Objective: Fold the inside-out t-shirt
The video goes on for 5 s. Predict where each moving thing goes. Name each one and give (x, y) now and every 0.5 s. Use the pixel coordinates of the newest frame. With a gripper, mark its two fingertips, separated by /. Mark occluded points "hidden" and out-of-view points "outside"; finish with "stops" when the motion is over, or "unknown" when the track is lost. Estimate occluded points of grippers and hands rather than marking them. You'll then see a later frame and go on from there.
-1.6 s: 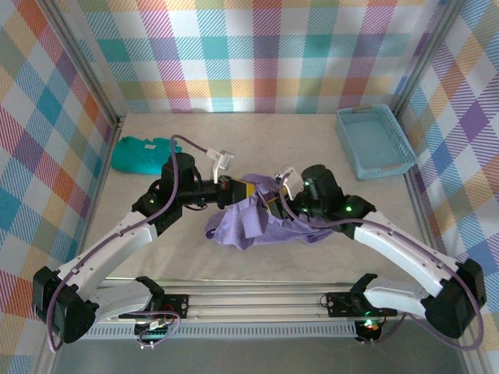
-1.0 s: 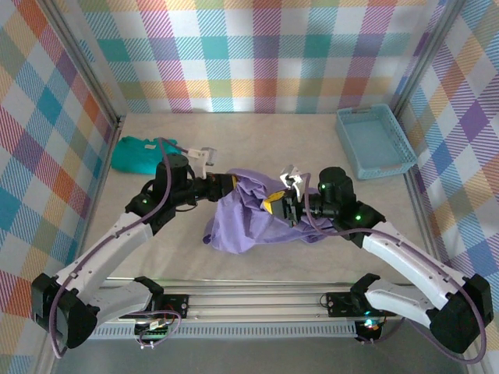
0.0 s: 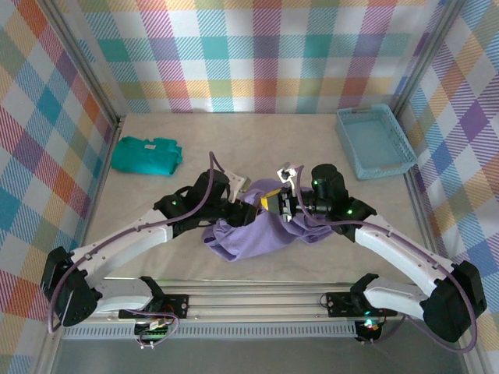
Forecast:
robot's left gripper: (244, 207)/(255, 212) (252, 201)/(253, 201) (246, 191)/(246, 192) (247, 194)/(247, 194) (247, 194)/(247, 194) (243, 192)/(243, 192) (221, 187)/(229, 188) (230, 203)/(238, 207) (243, 201)/(253, 206) (251, 190)/(251, 190) (241, 193)/(241, 193)
robot's right gripper: (262, 199)/(263, 199) (274, 197)/(274, 197) (277, 190)/(283, 185) (262, 219)/(272, 200) (261, 205)/(268, 196) (254, 204)/(255, 203) (255, 197)/(255, 197) (254, 193)/(254, 193) (257, 190)/(258, 189) (261, 189)/(261, 189) (267, 191)/(269, 190)

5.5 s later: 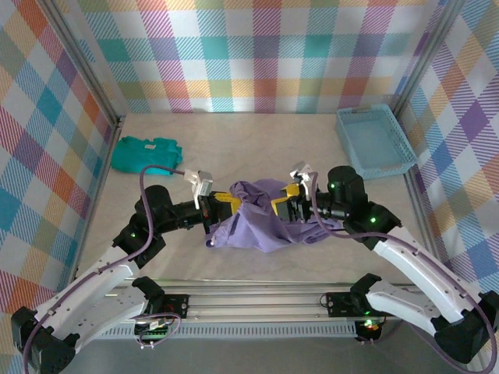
robot's left gripper: (239, 200)/(239, 200) (240, 203)/(240, 203) (234, 196)/(234, 196) (220, 197)/(230, 201) (225, 196)/(239, 203) (241, 195)/(242, 195) (244, 194)/(245, 194) (248, 194)/(248, 194) (233, 189)/(233, 189) (219, 192)/(231, 196) (240, 197)/(249, 204)
robot's right gripper: (272, 203)/(280, 193) (259, 200)/(267, 191) (267, 191)/(267, 191) (259, 191)/(259, 191) (259, 190)/(259, 190) (264, 192)/(265, 191) (274, 187)/(282, 183) (268, 204)/(279, 198) (268, 197)/(268, 196) (260, 192)/(260, 192) (259, 193)/(260, 193)

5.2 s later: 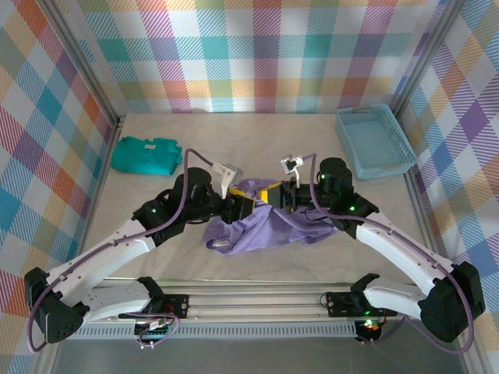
robot's left gripper: (245, 196)/(254, 202) (247, 194)/(253, 197) (251, 195)/(252, 195) (251, 192)/(251, 192) (247, 189)/(247, 189) (224, 182)/(224, 182) (216, 193)/(224, 193) (229, 208)/(238, 210) (234, 204)/(246, 206) (241, 201)/(247, 202) (240, 196)/(240, 196)
robot's right gripper: (260, 194)/(260, 193) (260, 195)/(260, 194) (264, 190)/(266, 189) (274, 193)/(283, 187) (255, 218)/(261, 211) (263, 210)/(263, 209) (254, 208)/(254, 208) (252, 202)/(252, 202) (253, 202)/(254, 201) (255, 202)/(255, 201) (267, 199)/(267, 199)

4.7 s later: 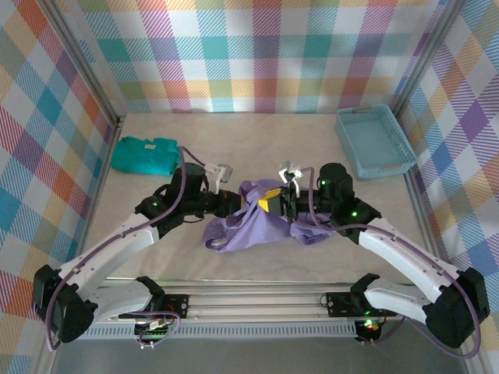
robot's left gripper: (243, 201)/(244, 201) (240, 198)/(240, 199) (241, 196)/(241, 196) (242, 195)/(243, 195) (230, 188)/(230, 188) (219, 192)/(221, 192) (217, 198)/(225, 201) (244, 202)/(251, 205) (249, 202)/(249, 202) (244, 199)/(246, 200) (252, 203)/(256, 206)
robot's right gripper: (260, 200)/(260, 200) (267, 196)/(268, 195) (274, 202)/(283, 196) (266, 226)/(276, 223) (258, 209)/(258, 209) (259, 202)/(259, 202) stops

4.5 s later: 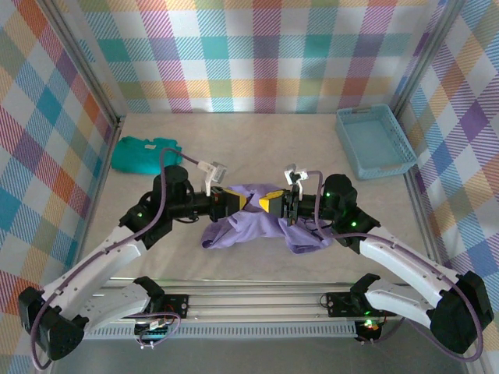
robot's left gripper: (244, 199)/(246, 200) (252, 203)/(256, 206) (250, 201)/(250, 201) (247, 193)/(247, 193) (250, 192)/(250, 192) (227, 184)/(236, 185) (229, 195)/(244, 202) (233, 191)/(250, 202) (251, 185)/(258, 191) (257, 198)/(257, 198) (251, 189)/(252, 189)
robot's right gripper: (260, 201)/(261, 201) (260, 201)/(261, 201) (262, 201)/(262, 201) (261, 192)/(268, 188) (246, 212)/(257, 202) (264, 196)/(264, 195) (268, 201)/(268, 201) (268, 203)/(268, 203) (270, 203)/(270, 203) (278, 190)/(279, 189) (283, 196)/(291, 193)

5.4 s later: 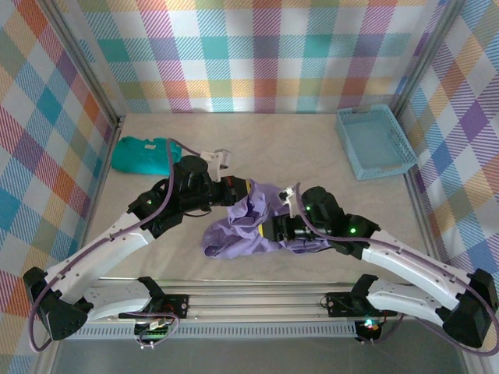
robot's left gripper: (249, 186)/(249, 186) (247, 185)/(247, 185) (245, 186)/(245, 186) (225, 179)/(225, 179) (219, 188)/(224, 187) (227, 200)/(236, 203) (216, 197)/(228, 201) (239, 211)/(248, 215) (245, 213)/(249, 214) (240, 205)/(240, 206) (237, 201)/(238, 201)
robot's right gripper: (260, 228)/(268, 225) (249, 217)/(257, 217) (252, 213)/(257, 214) (258, 206)/(258, 205) (254, 209)/(255, 208) (254, 209)/(254, 208) (255, 210)/(255, 210) (255, 211)/(255, 210) (255, 211)/(255, 210) (257, 214)/(260, 208) (257, 212)/(264, 206)

